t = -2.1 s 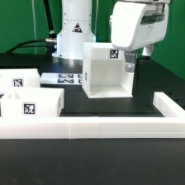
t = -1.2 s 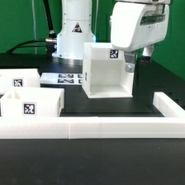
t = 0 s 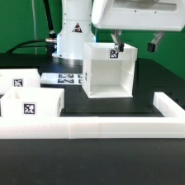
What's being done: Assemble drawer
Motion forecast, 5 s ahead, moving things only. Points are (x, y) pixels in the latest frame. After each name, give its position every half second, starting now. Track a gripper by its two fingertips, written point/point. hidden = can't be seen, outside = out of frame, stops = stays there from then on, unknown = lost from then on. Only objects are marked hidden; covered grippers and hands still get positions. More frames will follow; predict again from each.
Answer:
white drawer housing: (109, 70) (109, 70) (109, 70) (109, 70) (109, 70) (108, 70) (107, 71) (109, 75) (113, 82) (118, 87) (120, 88)
gripper: (122, 49)/(149, 49) (121, 38)/(147, 39) (118, 38)/(143, 39) (116, 48)/(140, 48) (117, 52)/(137, 52) (126, 52)/(129, 52) (127, 52)/(128, 52) (131, 56)/(132, 55) (136, 61)/(138, 60) (142, 65)/(144, 65) (146, 65)/(148, 65)

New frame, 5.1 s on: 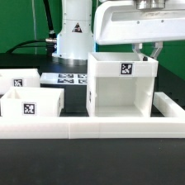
white drawer housing: (121, 88) (122, 85) (126, 85) (130, 84) (139, 86) (148, 88) (152, 91) (152, 91) (149, 91) (144, 91) (143, 91)
gripper: (147, 65)/(149, 65) (152, 66)/(154, 66) (146, 65)/(148, 65) (151, 63)/(153, 63) (152, 65)/(153, 65) (159, 71)/(160, 71) (162, 76)/(163, 76) (150, 72)/(168, 72) (130, 58)/(160, 53) (126, 57)/(161, 50) (116, 35)/(154, 25)

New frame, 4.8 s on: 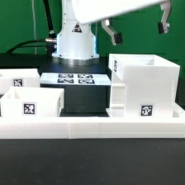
white drawer with knob: (33, 104) (33, 104) (33, 104) (33, 104) (33, 104) (33, 104) (33, 104) (33, 104) (32, 104) (28, 101) (25, 99)
gripper: (122, 41)/(159, 32) (116, 37)/(154, 27) (75, 47)/(111, 43) (66, 51)/(102, 46) (40, 68)/(74, 67) (34, 77)/(68, 76) (33, 93)/(67, 92) (33, 106)/(65, 106) (45, 107)/(57, 107) (50, 107)/(52, 107) (48, 104)/(50, 104)

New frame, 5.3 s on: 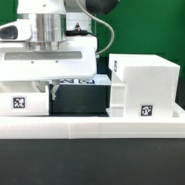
white drawer with knob: (23, 98) (31, 99) (40, 100) (49, 101) (58, 102) (67, 103) (75, 105) (80, 106) (78, 106) (84, 107) (69, 107)
gripper: (44, 100)/(46, 100) (47, 100)/(49, 100) (59, 98)/(60, 98) (57, 99)/(58, 99) (58, 100)/(58, 99) (63, 101)/(63, 100) (66, 102)/(66, 101) (72, 103)/(72, 102) (67, 103)/(68, 102) (74, 103)/(74, 103) (61, 104)/(61, 103)

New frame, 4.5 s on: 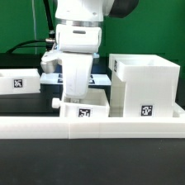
white drawer housing: (143, 91) (143, 91) (143, 91) (143, 91) (145, 91) (149, 91) (151, 91) stops
white drawer with knob: (84, 107) (69, 107) (79, 108) (82, 109) (88, 109) (95, 110) (100, 110) (101, 110) (101, 109) stops
gripper: (74, 103)/(74, 103) (61, 104)/(61, 103) (68, 106)/(68, 105) (69, 107)/(69, 106) (79, 107)/(79, 106) (86, 107)/(86, 106) (88, 107)/(88, 106) stops

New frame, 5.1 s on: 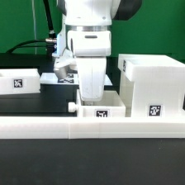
white drawer with knob: (100, 108) (100, 109) (101, 108) (103, 107) (105, 108) (106, 108) (106, 108) (111, 108) (115, 108) stops
gripper: (88, 106)/(88, 106) (88, 106)/(88, 105) (87, 106)/(87, 106) (89, 106)/(88, 106) (93, 106)/(93, 105) (92, 106)/(92, 105) (93, 106)/(92, 105) (95, 106)/(95, 105) (99, 106)/(98, 105) (100, 107)/(98, 102) (102, 99)/(97, 88)

